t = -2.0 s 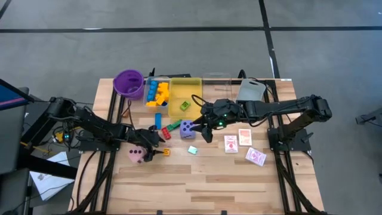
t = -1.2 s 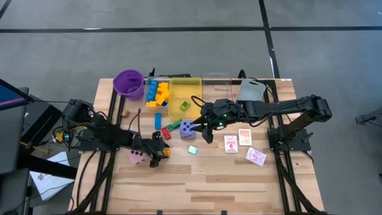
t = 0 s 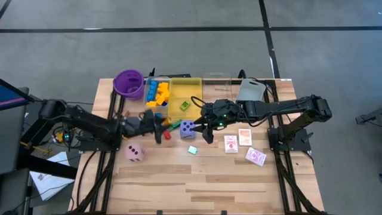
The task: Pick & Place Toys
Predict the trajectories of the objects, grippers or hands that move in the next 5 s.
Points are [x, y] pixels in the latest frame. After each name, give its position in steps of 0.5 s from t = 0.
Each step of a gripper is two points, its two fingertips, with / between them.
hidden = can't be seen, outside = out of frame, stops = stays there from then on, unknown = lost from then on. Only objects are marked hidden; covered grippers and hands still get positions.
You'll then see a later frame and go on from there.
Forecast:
small orange brick: [167, 122] [173, 96] [180, 91] [188, 87] stops
robot's left gripper: [171, 119]/[173, 123] [176, 92]/[179, 96] [184, 84]/[189, 88] [175, 88]/[180, 98] [127, 115]/[136, 120] [123, 118]/[132, 124] [122, 114]/[131, 120] [119, 110]/[127, 115] [121, 110]/[128, 115] [123, 112]/[130, 117] [127, 117]/[134, 121]

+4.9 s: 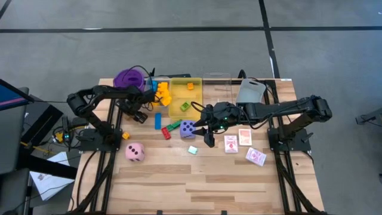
robot's left gripper: [126, 115]/[133, 120] [133, 125]/[140, 129] [133, 119]/[140, 123] [131, 113]/[138, 117] [128, 114]/[135, 119] [126, 116]/[133, 122] [126, 118]/[132, 123] [128, 119]/[133, 123] [131, 119]/[134, 122] [131, 116]/[135, 119] [153, 96]/[156, 97]

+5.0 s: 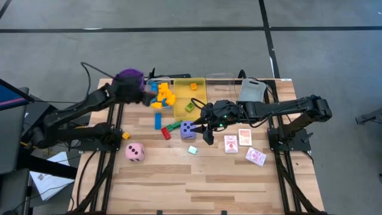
small brown brick: hidden [178, 94] [187, 102] [196, 110] [199, 113] stops
robot's left gripper: [153, 96]/[156, 97] [177, 96]/[180, 97] [180, 100]/[186, 102] [172, 100]/[178, 105] [157, 92]/[165, 98] [157, 113]/[160, 122] [161, 127]/[159, 138] [170, 136]/[166, 146] [172, 138]/[165, 147] [170, 132]/[165, 141] [166, 133]/[160, 142]

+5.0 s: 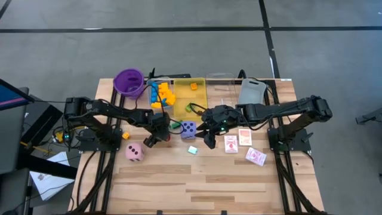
red brick: [167, 136] [167, 136] [168, 135] [176, 112] [177, 94] [177, 93] [181, 99] [184, 108] stops
robot's left gripper: [166, 133]/[160, 142] [164, 136]/[162, 140] [169, 133]/[167, 138] [177, 109]/[178, 114] [177, 92]/[179, 97] [171, 85]/[175, 89] [180, 91]/[183, 95] [183, 93]/[187, 101] [176, 120]/[177, 131] [177, 131]/[177, 142] [172, 129]/[175, 139]
robot's right gripper: [195, 135]/[197, 130] [195, 135]/[196, 130] [194, 135]/[195, 129] [191, 134]/[193, 128] [191, 133]/[192, 128] stops

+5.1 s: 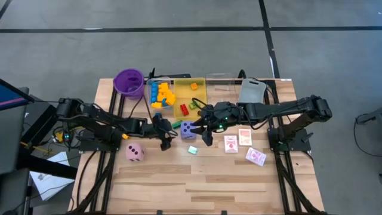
long green brick: [177, 124] [177, 124] [177, 124] [177, 124] [177, 124] [178, 124] [178, 124] [179, 121] [180, 114] [180, 107] [181, 104]
robot's left gripper: [171, 127]/[175, 137] [170, 120]/[175, 130] [172, 120]/[177, 129] [172, 122]/[177, 130] [172, 123]/[178, 131] [173, 123]/[177, 130] [176, 122]/[179, 127] [176, 124]/[179, 128] [179, 126]/[181, 128] [179, 105]/[181, 107] [181, 99]/[185, 104]

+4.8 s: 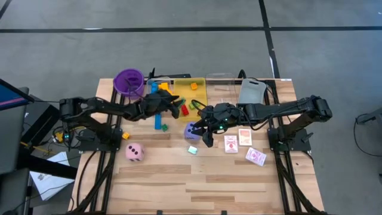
long green brick: [181, 102] [181, 107] [180, 111] stops
small green brick: [165, 128] [165, 128] [165, 128] hidden hidden hidden [165, 128] [165, 128] [169, 127] [175, 124] [181, 121]
robot's left gripper: [179, 97]/[183, 101] [181, 113]/[182, 122] [166, 120]/[165, 130] [167, 125]/[164, 134] [165, 125]/[163, 134] [165, 125]/[162, 135] [162, 127]/[160, 136] [164, 127]/[161, 136] [165, 127]/[162, 136] [165, 130]/[163, 134] [182, 119]/[181, 124]

